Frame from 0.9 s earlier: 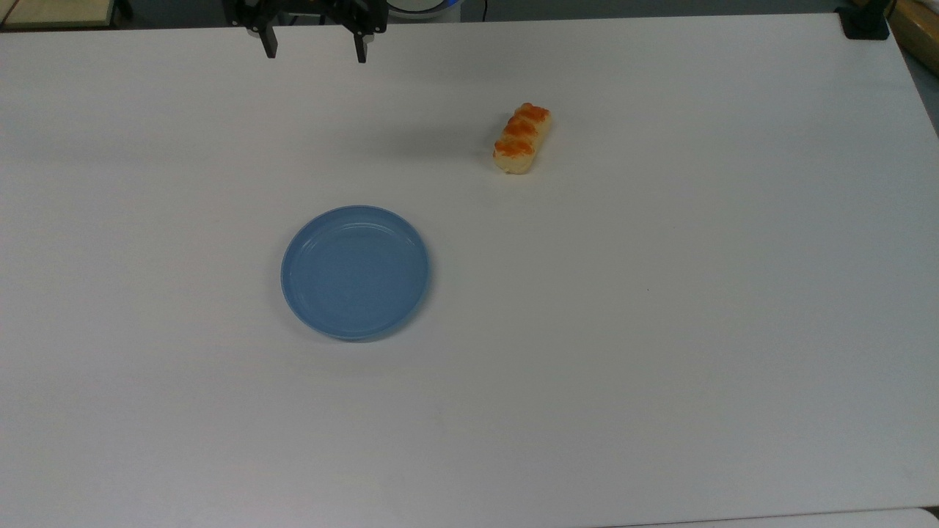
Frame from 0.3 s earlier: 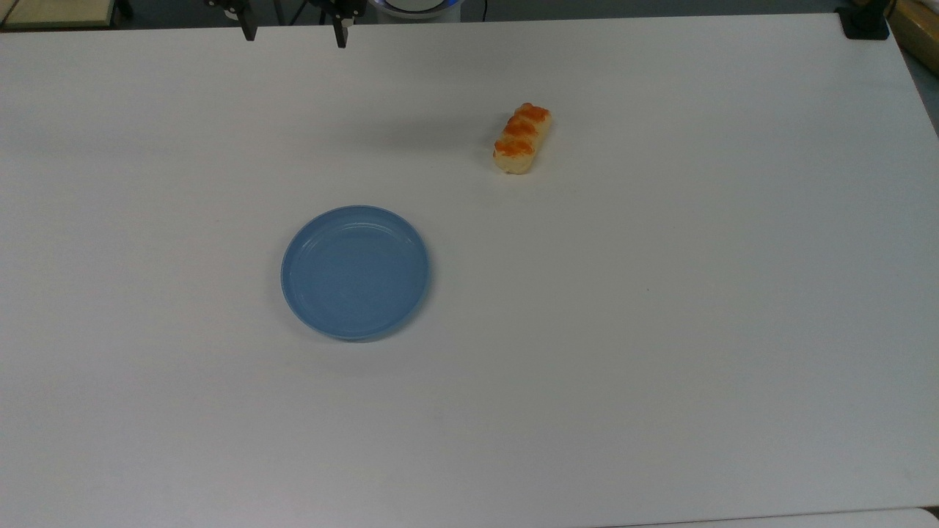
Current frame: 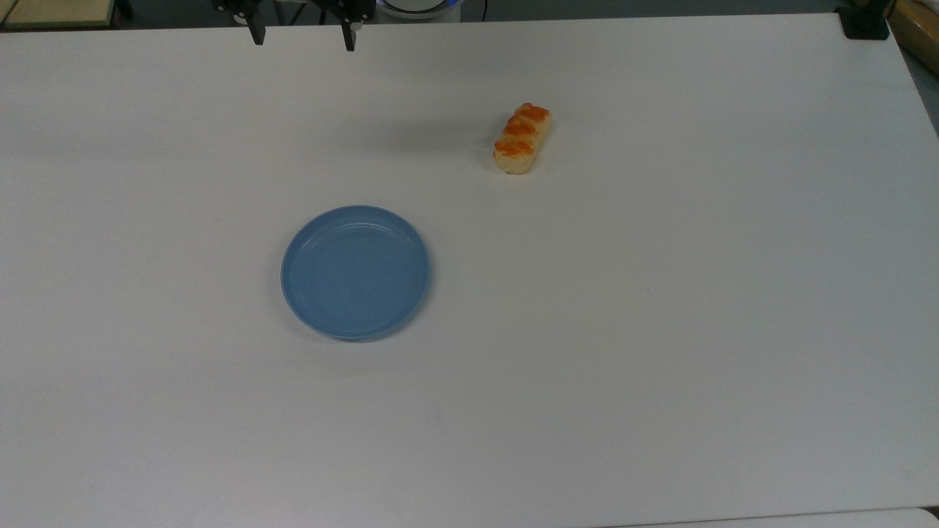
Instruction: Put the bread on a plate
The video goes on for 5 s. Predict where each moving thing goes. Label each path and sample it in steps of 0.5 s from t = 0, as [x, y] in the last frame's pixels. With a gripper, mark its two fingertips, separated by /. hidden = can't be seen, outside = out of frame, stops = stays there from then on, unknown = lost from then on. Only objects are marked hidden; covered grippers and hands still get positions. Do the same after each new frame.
golden bread roll: [522, 138] [522, 138] [522, 138] [522, 138] [522, 138] [522, 138] [520, 128] [481, 129] [384, 159] [343, 199] [330, 231]
black two-finger gripper: [260, 44]/[351, 50] [325, 66]/[412, 72] [462, 80]/[537, 87] [508, 104]/[577, 118] [488, 137]/[547, 151] [500, 142]/[535, 152] [498, 131]/[533, 140] [461, 131]/[491, 141] [364, 157]/[388, 172] [325, 198]/[347, 215] [314, 231]/[334, 249]

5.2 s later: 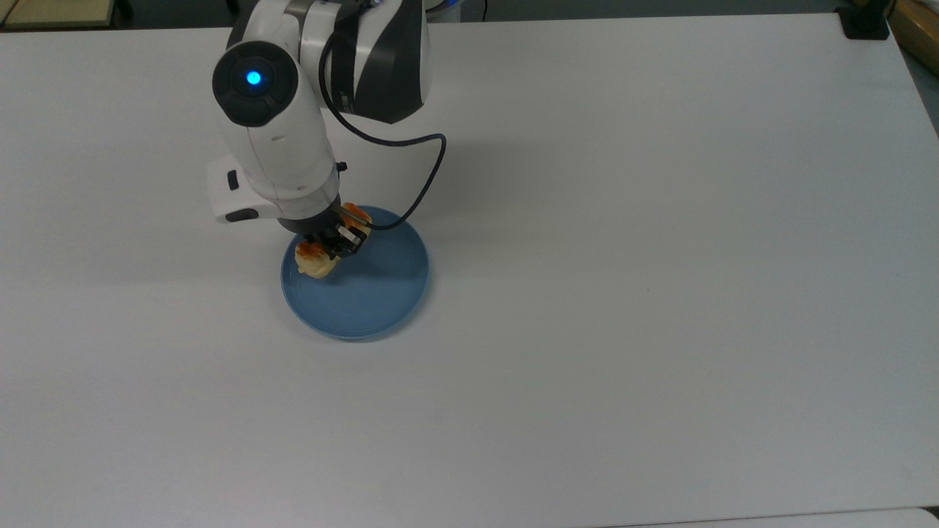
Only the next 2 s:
golden bread roll: [335, 241] [348, 254] stops
black two-finger gripper: [318, 241]/[339, 260] [332, 252]/[360, 272] [305, 238]/[360, 270] [279, 160]/[356, 184] [277, 115]/[362, 129]

